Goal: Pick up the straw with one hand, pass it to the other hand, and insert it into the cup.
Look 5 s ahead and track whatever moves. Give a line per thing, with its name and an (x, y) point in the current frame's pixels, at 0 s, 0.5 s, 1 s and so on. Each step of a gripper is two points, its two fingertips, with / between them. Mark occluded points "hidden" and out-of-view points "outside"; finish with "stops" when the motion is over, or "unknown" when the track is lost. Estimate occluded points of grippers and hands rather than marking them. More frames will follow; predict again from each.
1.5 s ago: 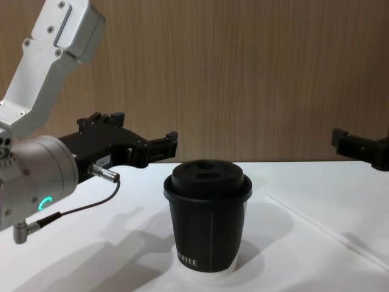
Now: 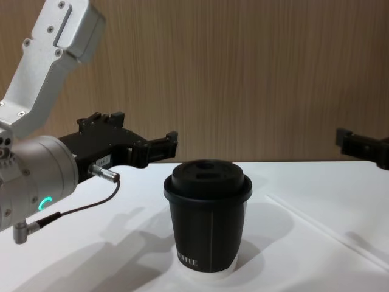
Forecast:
right gripper: (339, 136)/(388, 126) (351, 163)/(388, 150) (363, 190)/(388, 173) (364, 206)/(388, 187) (357, 214)/(388, 194) (346, 224)/(385, 202) (334, 235)/(378, 214) (330, 244)/(374, 222) (328, 250)/(371, 228) (331, 251)/(360, 235) (342, 248)/(352, 242)

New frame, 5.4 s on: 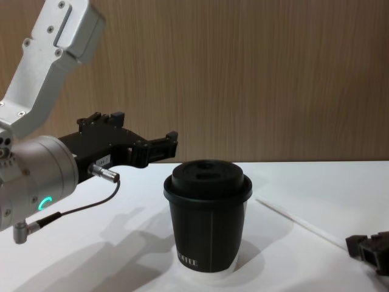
white straw: (323, 235) (325, 199) (331, 140) (337, 81) (343, 22) (323, 13) (277, 23) (261, 24) (256, 24) stops
left gripper: (120, 116)/(173, 136) (120, 116)/(173, 136) (120, 116)/(173, 136) (120, 116)/(173, 136) (120, 116)/(173, 136) (120, 116)/(173, 136) (120, 116)/(173, 136) (118, 113)/(172, 131) (124, 90)/(177, 99) (125, 53)/(172, 52) (108, 1)/(141, 0)
right gripper: (349, 246)/(353, 243) (356, 214)/(360, 212) (350, 146)/(354, 144) (344, 78)/(348, 75) (338, 10)/(343, 7) (309, 0)/(314, 0) (270, 9)/(276, 7) (256, 12)/(261, 10) (252, 13)/(257, 11) stops

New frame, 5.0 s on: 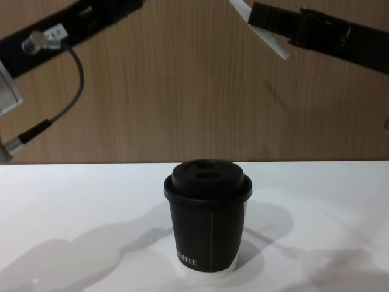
white straw: (254, 24) (254, 24) (254, 24) (254, 24) (254, 24) (254, 24) (254, 24) (254, 24) (248, 23) (225, 31) (208, 36)
right gripper: (250, 13)/(255, 11) (250, 13)/(255, 11) (250, 13)/(255, 11) (250, 13)/(255, 11) (250, 13)/(255, 11) (250, 13)/(255, 11) (250, 13)/(255, 11) (250, 13)/(255, 11) (248, 12)/(257, 11) (237, 9)/(265, 14) (227, 7)/(274, 16)

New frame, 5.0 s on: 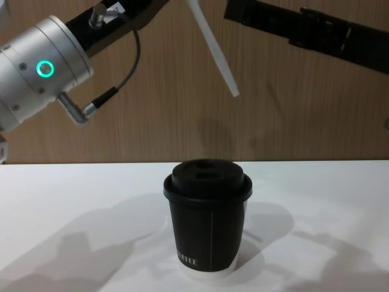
white straw: (208, 36) (200, 48) (191, 60) (185, 70) (184, 76) (186, 81) (189, 85) (195, 89) (203, 118) (205, 134) (205, 144)
left gripper: outside outside outside (187, 26)/(194, 24) (188, 35)/(194, 33) (190, 41)/(197, 40) (193, 46)/(200, 46) (200, 53)/(207, 52) (202, 59)/(215, 58) (187, 63)/(213, 58) (168, 66)/(208, 55)

